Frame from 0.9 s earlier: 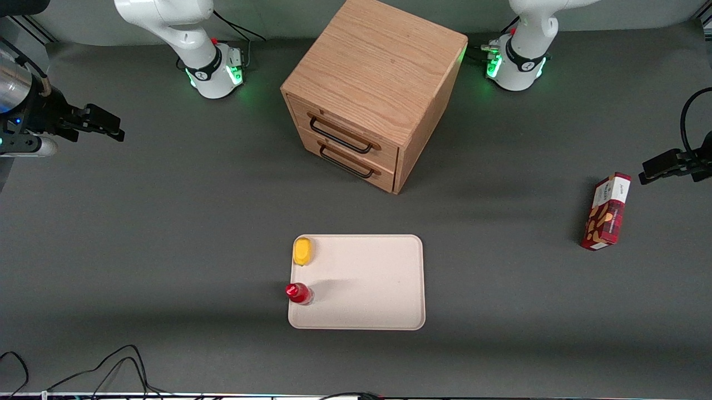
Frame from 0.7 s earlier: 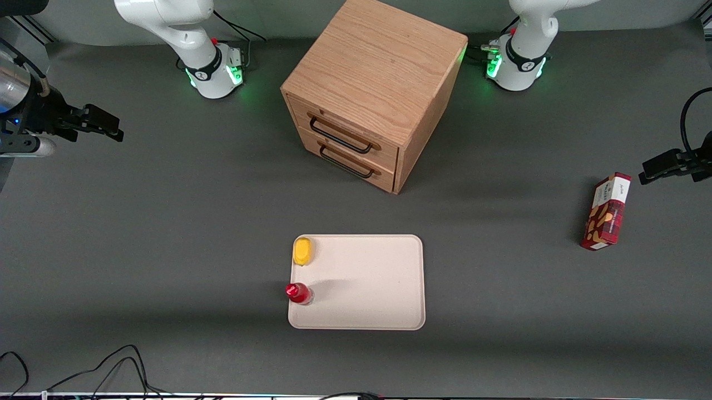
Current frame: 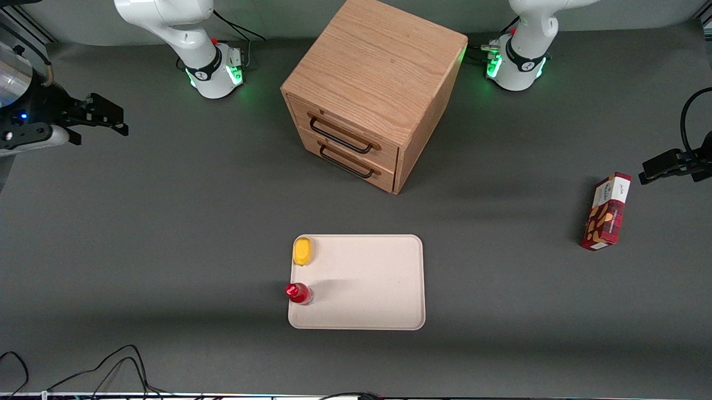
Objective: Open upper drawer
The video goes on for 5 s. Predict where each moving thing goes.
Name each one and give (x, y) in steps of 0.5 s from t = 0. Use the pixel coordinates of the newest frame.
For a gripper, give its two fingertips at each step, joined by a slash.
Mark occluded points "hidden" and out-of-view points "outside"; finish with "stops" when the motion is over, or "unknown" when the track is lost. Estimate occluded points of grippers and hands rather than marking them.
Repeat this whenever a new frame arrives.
wooden upper drawer with black handle: (366, 97) (366, 97) (366, 97) (366, 97) (366, 97) (357, 111) (344, 132) (333, 147) (323, 163) (321, 167) (319, 169)
gripper: (84, 141)/(127, 132) (189, 157)/(217, 126) (290, 172)/(305, 139) (325, 170)/(339, 138) (330, 166)/(343, 137) (319, 182)/(334, 153) (302, 209)/(318, 182) (284, 225)/(302, 198) (274, 236)/(293, 210) (261, 245)/(279, 218) (257, 249)/(275, 221)

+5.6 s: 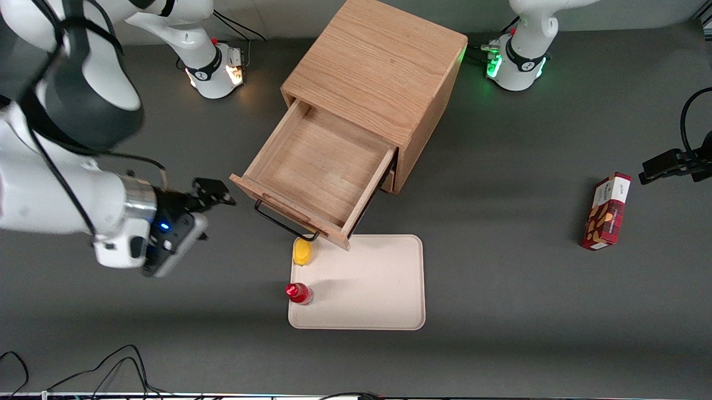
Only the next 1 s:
gripper: (207, 234)/(233, 202) (131, 157)/(174, 140) (91, 122)/(135, 116)

